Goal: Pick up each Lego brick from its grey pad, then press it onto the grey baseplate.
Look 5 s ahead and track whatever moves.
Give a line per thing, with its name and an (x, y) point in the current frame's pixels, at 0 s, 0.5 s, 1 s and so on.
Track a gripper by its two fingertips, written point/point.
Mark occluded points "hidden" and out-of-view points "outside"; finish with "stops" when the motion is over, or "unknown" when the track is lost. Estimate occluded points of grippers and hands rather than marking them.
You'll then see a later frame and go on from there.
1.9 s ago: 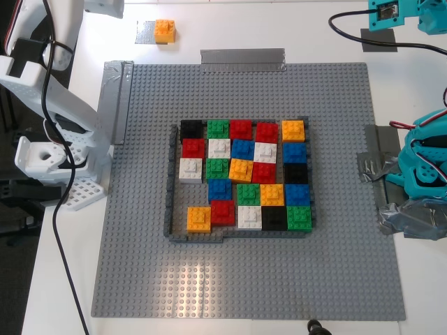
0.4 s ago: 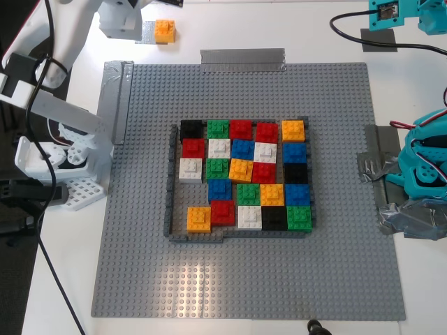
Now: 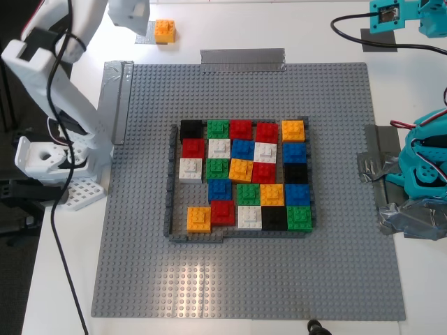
orange brick: (165, 31) (165, 31) (165, 31) (165, 31) (165, 29) (166, 27) (166, 25) (166, 25) (164, 27) (160, 18) (157, 36)
robot's right gripper: (145, 34)/(145, 34) (141, 24)/(141, 23) (153, 27)/(155, 14) (164, 30)/(167, 18) (167, 30)/(170, 19) (166, 30)/(169, 18) (165, 27)/(168, 13) (165, 27)/(167, 13) (163, 26)/(164, 21) (161, 17)/(162, 11) (154, 16)/(157, 10)

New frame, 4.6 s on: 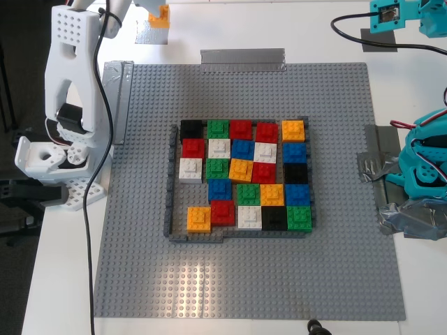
orange brick: (159, 17) (157, 41) (154, 66) (158, 99) (189, 170) (195, 186) (198, 191) (201, 191) stops
robot's right gripper: (158, 15)/(159, 9) (152, 19)/(155, 13) (156, 58)/(163, 53) (155, 121)/(163, 119) (181, 169)/(188, 168) (183, 187)/(191, 187) (190, 190)/(198, 190) (197, 187)/(205, 187) (193, 188)/(213, 188) (175, 146)/(176, 146) (179, 123)/(180, 123)

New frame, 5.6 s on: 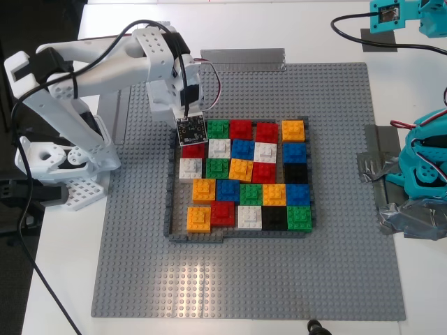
black brick: hidden hidden hidden (191, 129) (191, 129) (191, 129) (191, 129) (191, 129) (191, 129) hidden (206, 129)
green brick: (218, 129) (218, 129) (222, 129) (228, 129) stops
red brick: (241, 130) (241, 130) (245, 130) (250, 130) stops
robot's right gripper: (174, 128)/(175, 128) (180, 130)/(181, 130) (186, 133)/(186, 133) (224, 127)/(224, 127) (215, 131)/(215, 131) (193, 129)/(193, 129) (176, 127)/(176, 127) (174, 130)/(174, 130) (179, 135)/(179, 135) (189, 133)/(189, 133) (201, 132)/(201, 132)

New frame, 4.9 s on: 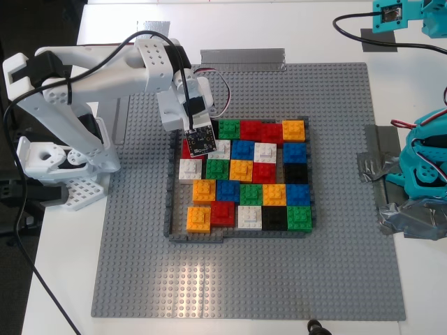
red brick: (193, 149) (193, 149) (193, 149) (193, 149) (193, 149) (202, 149) (207, 149) stops
white brick: (219, 149) (219, 149) (219, 149) (219, 149) (219, 149) (225, 149) stops
white brick: (191, 170) (191, 170) (191, 170) (191, 170) (191, 170) (191, 170) (191, 170) (191, 170) (191, 170) (195, 170) (201, 169)
robot's right gripper: (201, 132)/(201, 132) (199, 131)/(199, 131) (187, 129)/(187, 129) (176, 144)/(176, 144) (181, 148)/(181, 148) (192, 151)/(192, 151) (196, 150)/(196, 150) (199, 138)/(199, 138) (177, 164)/(177, 164) (181, 168)/(181, 168) (197, 170)/(197, 170)

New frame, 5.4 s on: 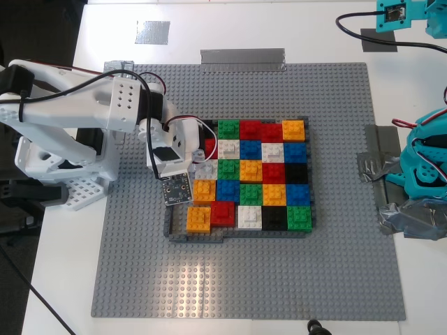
robot's right gripper: (200, 170)/(200, 170) (199, 161)/(199, 161) (187, 181)/(187, 181) (185, 193)/(185, 193) (191, 198)/(191, 198) (195, 185)/(195, 185) (174, 198)/(174, 198) (178, 229)/(178, 229) (186, 232)/(186, 232) (192, 211)/(192, 211) (196, 204)/(196, 204)

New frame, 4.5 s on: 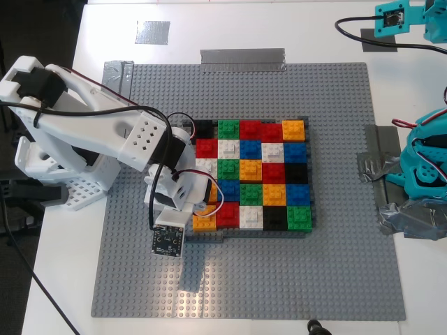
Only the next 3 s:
robot's right gripper: (192, 211)/(192, 211) (195, 202)/(195, 202) (205, 171)/(205, 171) (187, 114)/(187, 114) (156, 73)/(156, 73) (152, 29)/(152, 29) (148, 13)/(148, 13)

